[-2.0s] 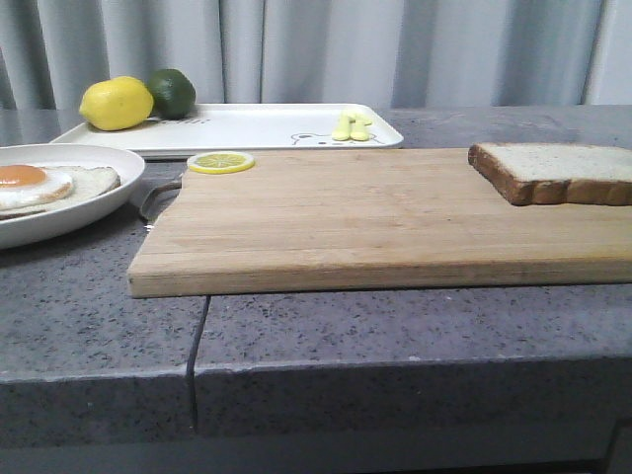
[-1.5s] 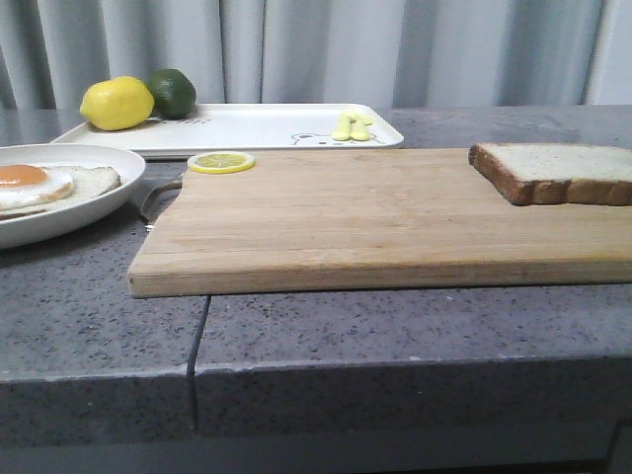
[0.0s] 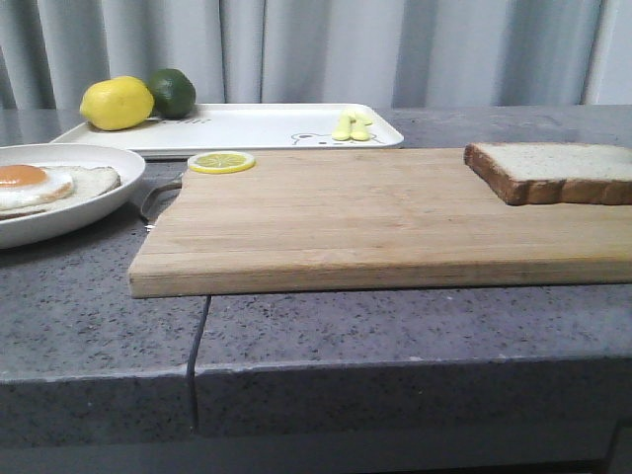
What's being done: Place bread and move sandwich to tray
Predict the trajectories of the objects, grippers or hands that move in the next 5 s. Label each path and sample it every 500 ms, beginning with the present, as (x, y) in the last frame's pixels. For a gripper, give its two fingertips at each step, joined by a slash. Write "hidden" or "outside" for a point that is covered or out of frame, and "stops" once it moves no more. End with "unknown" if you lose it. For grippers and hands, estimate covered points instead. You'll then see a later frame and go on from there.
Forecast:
bread slice with brown crust: (564, 173) (537, 170) (520, 169) (511, 73) (437, 12) (270, 39) (102, 66) (33, 107) (29, 144) (40, 157) (46, 160)
robot's right gripper: outside outside outside outside outside outside (155, 43)/(157, 46) (122, 92)/(124, 95) (111, 138)/(114, 141) (99, 121)/(127, 158) (113, 67)/(149, 113)

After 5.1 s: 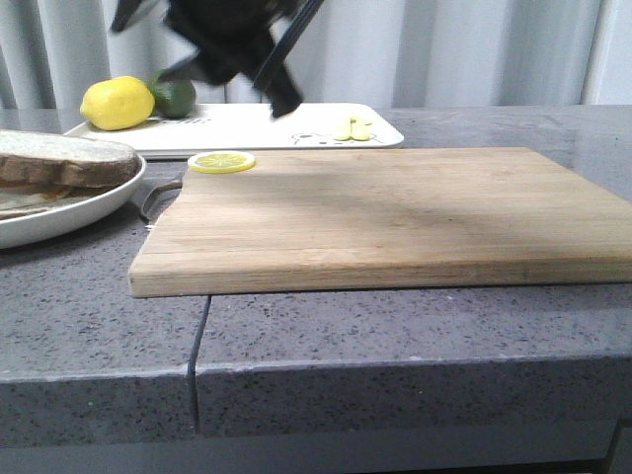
robot's right gripper: (134, 27)/(169, 74) outside outside outside outside outside stops

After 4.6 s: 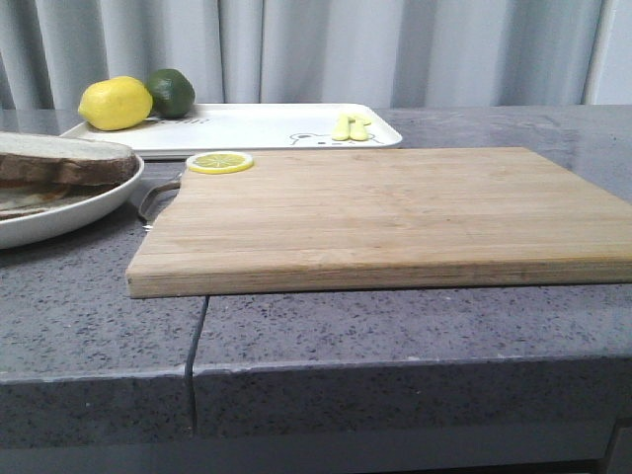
bread slice with brown crust: (46, 160) (46, 160) (46, 160) (51, 158) (49, 141) (60, 96) (120, 36) (193, 7) (240, 40) (254, 71) (250, 79)
round white plate: (22, 195) (22, 195) (22, 195) (25, 193) (23, 173) (40, 121) (110, 52) (184, 25) (228, 67) (242, 95) (237, 103)
fried egg: (18, 186) (18, 186) (18, 186) (21, 184) (18, 168) (7, 147) hidden hidden hidden hidden hidden
white bread slice: (36, 194) (36, 194) (36, 194) (39, 193) (35, 179) (23, 158) hidden hidden hidden hidden hidden
robot's left gripper: outside outside outside outside outside outside outside (116, 43)/(118, 42) (166, 84)/(168, 83) (175, 100)/(176, 99) (173, 110)/(174, 109)

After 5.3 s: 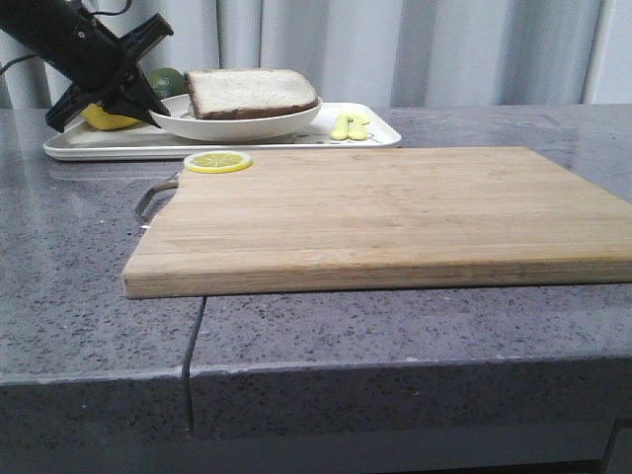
robot's left gripper: (170, 124)/(172, 123) (168, 129)/(170, 128) (168, 129)/(170, 128) (162, 135)/(180, 119) (132, 108)/(154, 94) outside outside outside outside outside outside

